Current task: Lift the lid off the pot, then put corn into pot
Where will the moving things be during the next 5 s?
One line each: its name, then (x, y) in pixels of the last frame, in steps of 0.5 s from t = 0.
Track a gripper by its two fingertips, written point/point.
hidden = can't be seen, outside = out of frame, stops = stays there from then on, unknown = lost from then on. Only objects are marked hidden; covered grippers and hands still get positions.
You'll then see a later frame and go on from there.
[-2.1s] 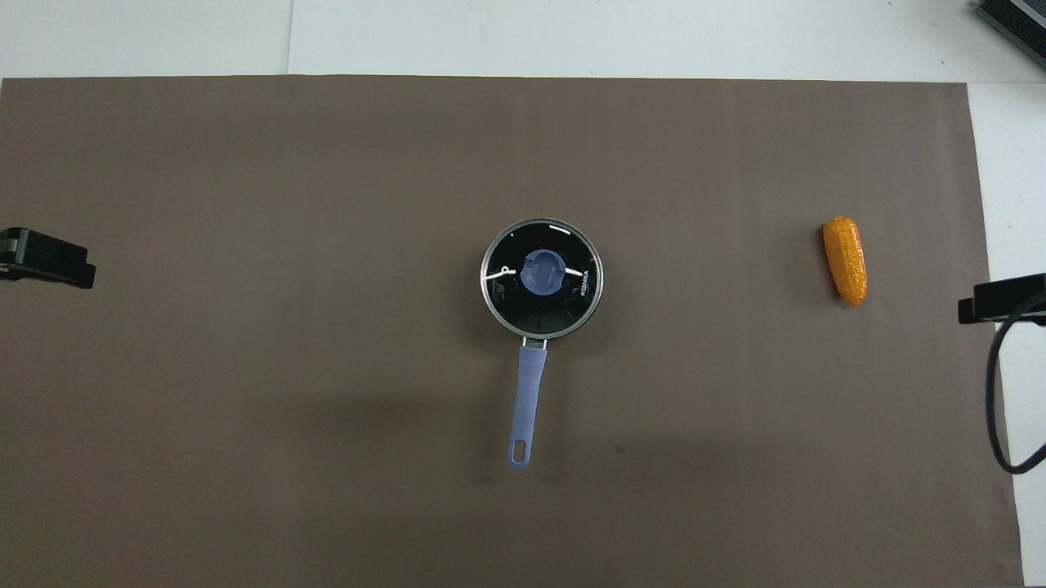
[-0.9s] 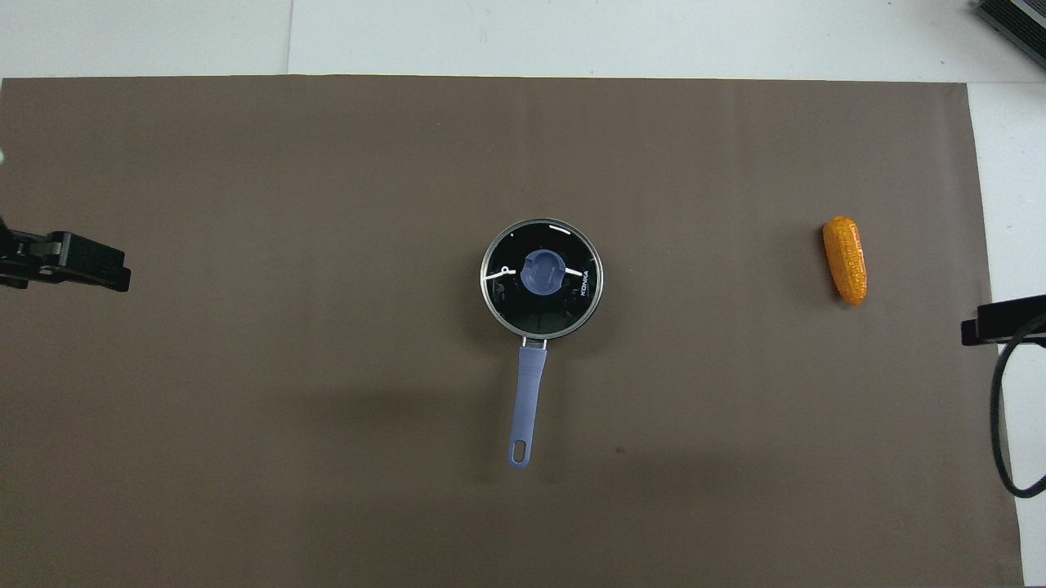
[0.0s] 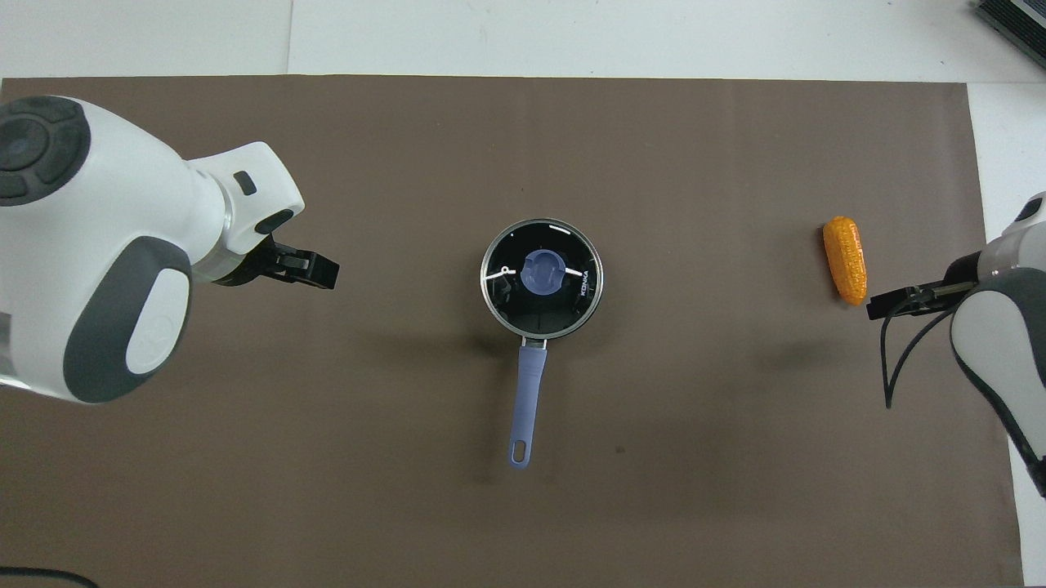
glass lid with blue knob: (541, 278) (541, 278) (541, 278) (541, 278) (541, 278) (542, 277) (544, 274) (514, 259) (459, 239) (379, 233) (319, 271)
orange corn cob: (845, 260) (845, 260) (845, 260) (845, 260) (843, 260) (843, 260) (846, 258) (854, 252) (822, 249) (690, 254) (580, 263)
robot's left gripper: (322, 277)/(249, 261) (434, 288)/(368, 273) (507, 287)/(442, 271) (562, 273)/(496, 262) (572, 275)/(510, 265) (566, 274)/(508, 266) (556, 269)/(526, 266) (544, 255)/(512, 252) (465, 220)/(433, 221) (385, 212)/(353, 217) (332, 265)/(302, 269)
robot's right gripper: (937, 303)/(874, 311) (889, 266)/(832, 274) (879, 252)/(824, 261) (867, 249)/(818, 257) (849, 251)/(828, 255) (848, 251)/(827, 255) (850, 249)/(828, 253) (878, 246)/(854, 251) (832, 237)/(806, 241) (695, 245)/(669, 246) (584, 251)/(559, 249)

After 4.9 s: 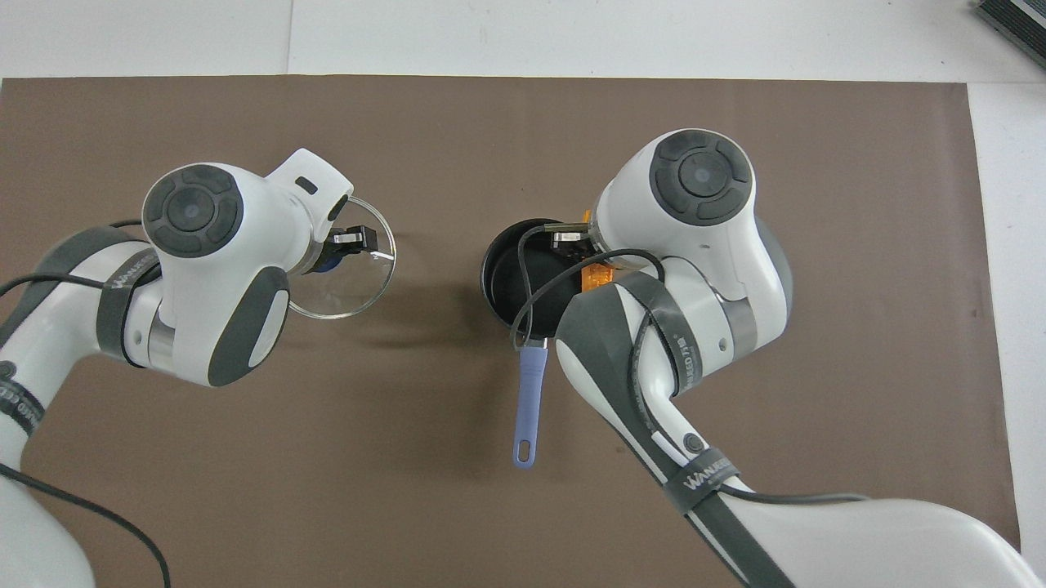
glass lid with blue knob: (333, 256) (285, 308) (250, 331) stops
orange corn cob: (598, 260) (535, 270) (536, 277) stops
robot's left gripper: (345, 246)/(315, 250) (299, 301)/(269, 304) (255, 323)/(226, 325) (268, 328)/(220, 330) (270, 318)/(208, 321) (270, 280)/(205, 285) (218, 269)/(150, 273) (176, 266)/(97, 268) (142, 274)/(54, 275) (138, 288)/(49, 287) (126, 287)/(38, 280)
robot's right gripper: (611, 252)/(585, 251) (538, 251)/(514, 249) (549, 260)/(526, 257) (550, 265)/(527, 263) (562, 267)/(515, 262) (609, 224)/(544, 211) (721, 213)/(645, 193) (856, 233)/(769, 202) (992, 263)/(895, 230) outside/(1023, 260) outside/(977, 287)

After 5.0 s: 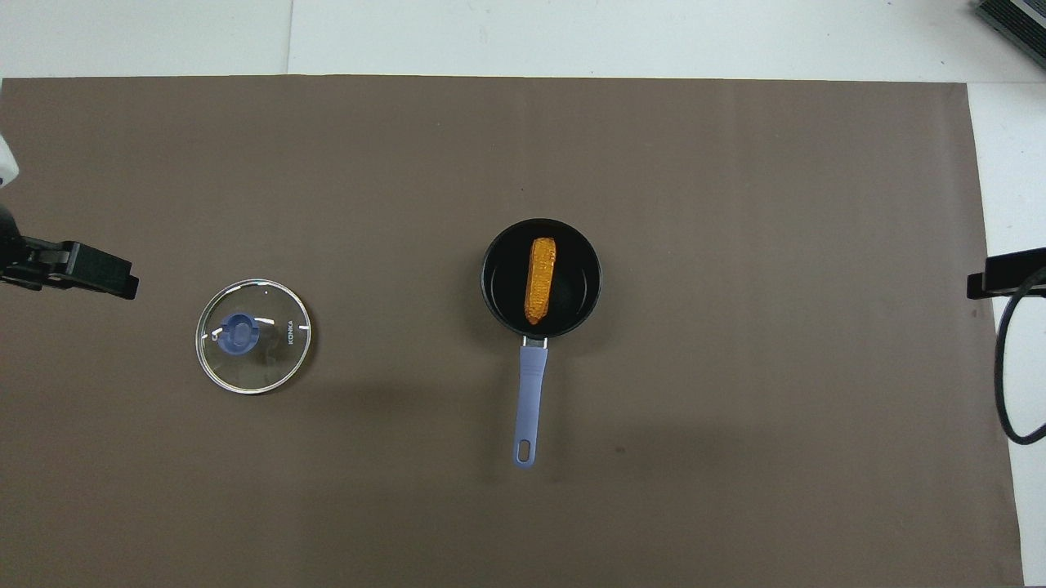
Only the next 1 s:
robot's left gripper: (126, 287)/(38, 280) (96, 288)/outside (92, 289)/outside
robot's right gripper: outside/(977, 287) outside/(951, 290) (1043, 298)/(946, 291)

